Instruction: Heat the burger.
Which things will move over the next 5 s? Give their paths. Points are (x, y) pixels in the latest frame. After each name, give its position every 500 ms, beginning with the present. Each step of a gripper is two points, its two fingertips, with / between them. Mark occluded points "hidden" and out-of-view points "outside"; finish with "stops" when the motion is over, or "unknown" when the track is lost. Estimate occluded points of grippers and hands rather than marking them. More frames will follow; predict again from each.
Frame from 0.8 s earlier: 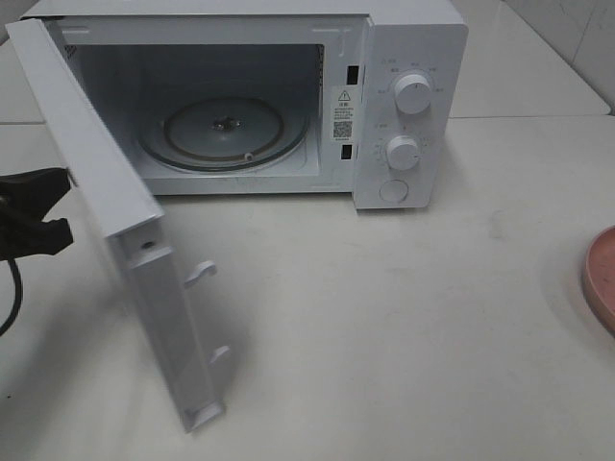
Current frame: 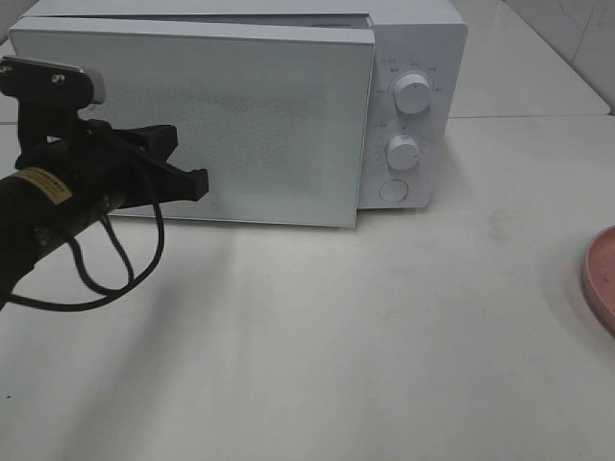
black robot gripper: (206, 183)/(175, 137) (268, 134)/(224, 104) (307, 137)/(262, 111) (316, 117)/(268, 89) (300, 178)/(275, 146) (230, 288)/(220, 240) (73, 304)/(70, 235) outside outside outside outside

